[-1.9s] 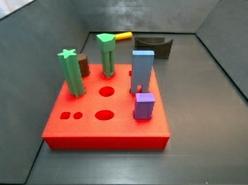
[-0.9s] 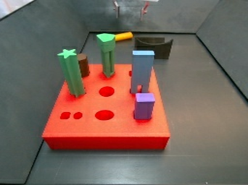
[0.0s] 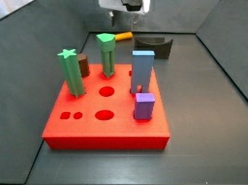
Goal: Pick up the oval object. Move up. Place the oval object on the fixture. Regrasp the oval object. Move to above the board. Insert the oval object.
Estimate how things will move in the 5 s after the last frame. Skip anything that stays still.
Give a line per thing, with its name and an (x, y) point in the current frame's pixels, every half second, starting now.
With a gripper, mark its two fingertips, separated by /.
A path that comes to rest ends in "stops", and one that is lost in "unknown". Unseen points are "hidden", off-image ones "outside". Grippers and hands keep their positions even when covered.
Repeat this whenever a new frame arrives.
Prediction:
yellow oval peg: (121, 37) (121, 37) (121, 37) (121, 37) (121, 37) (121, 36) (121, 35) (121, 32) (122, 28) (122, 18) (122, 7)
gripper: (132, 31)/(115, 27) (130, 32)/(114, 28) (129, 37)/(114, 32) (127, 40)/(114, 35) (125, 43)/(114, 37) (123, 42)/(116, 38) (122, 40)/(117, 37) (123, 39)/(118, 37) (124, 33)/(118, 30) (124, 22)/(119, 20) (124, 11)/(119, 10)

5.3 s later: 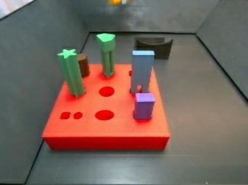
yellow oval peg: (121, 0) (131, 5) (141, 9) (151, 14) (156, 5) (156, 2) (156, 4) (154, 20) (153, 38) (152, 43) (152, 44)
gripper: (124, 4)/(118, 2) outside (144, 9)/(133, 9) (158, 18)/(146, 18) (163, 6)/(151, 7) (164, 5)/(152, 6) (164, 5)/(152, 6) (161, 23)/(150, 23) (160, 41)/(150, 41) (167, 43)/(144, 42) (170, 27)/(146, 25)

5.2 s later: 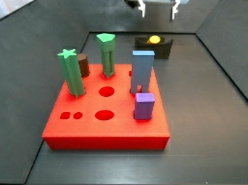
gripper: (172, 21)/(147, 19) (176, 9)/(149, 5) (178, 2)/outside (176, 3)/outside (175, 1)/outside outside outside (171, 1)/outside (166, 22)/(142, 22) (164, 36)/(141, 37) (158, 41)/(148, 41)

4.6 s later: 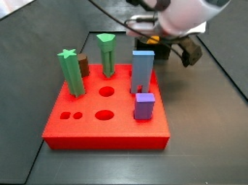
yellow oval peg: (152, 45) (152, 44) (150, 23) hidden hidden hidden hidden hidden hidden (112, 1) (98, 22)
gripper: (163, 39)/(141, 39) (158, 39)/(147, 40) (155, 24)/(144, 24) (153, 5)/(141, 4) outside outside outside outside outside outside (113, 2)/(83, 1)

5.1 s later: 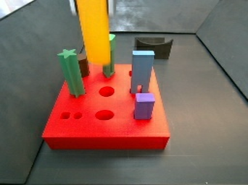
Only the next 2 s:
yellow oval peg: (95, 27) (105, 63) (102, 75) (100, 88) (99, 95)
gripper: (113, 17)/(84, 15) (119, 58)/(95, 57) (113, 80)/(91, 79) (110, 88)/(89, 88) (115, 90)/(94, 90)

